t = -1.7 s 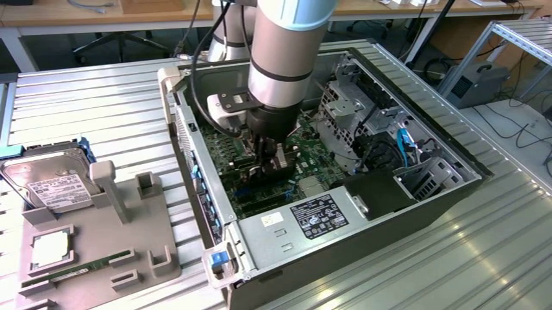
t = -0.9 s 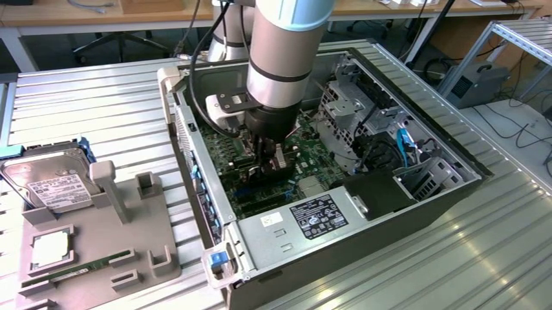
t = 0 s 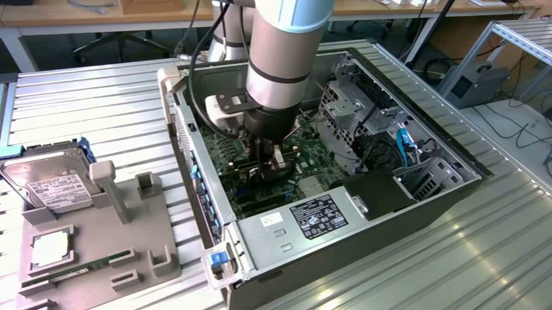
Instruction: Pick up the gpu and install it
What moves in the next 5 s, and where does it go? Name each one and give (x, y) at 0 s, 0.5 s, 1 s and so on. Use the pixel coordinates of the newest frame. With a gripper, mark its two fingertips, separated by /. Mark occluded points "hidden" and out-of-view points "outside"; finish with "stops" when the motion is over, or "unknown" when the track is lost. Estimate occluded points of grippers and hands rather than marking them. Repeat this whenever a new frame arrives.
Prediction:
gripper: (255, 159)/(263, 178) (256, 148)/(265, 167) (258, 138)/(267, 157) (259, 131)/(269, 151) (259, 131)/(269, 151) (259, 131)/(269, 151) (260, 132)/(268, 149) (263, 141)/(264, 142) (263, 141)/(263, 141) (263, 139)/(264, 139) (261, 143)/(261, 143)

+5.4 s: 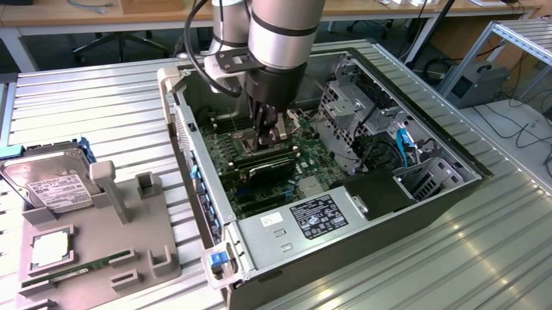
gripper: (260, 145)/(260, 145) (259, 145)/(259, 146) (259, 147)/(259, 147) (260, 148)/(260, 149) (260, 149)/(260, 150) (261, 151)/(261, 152) (260, 155)/(261, 155) (260, 156)/(260, 156) stops

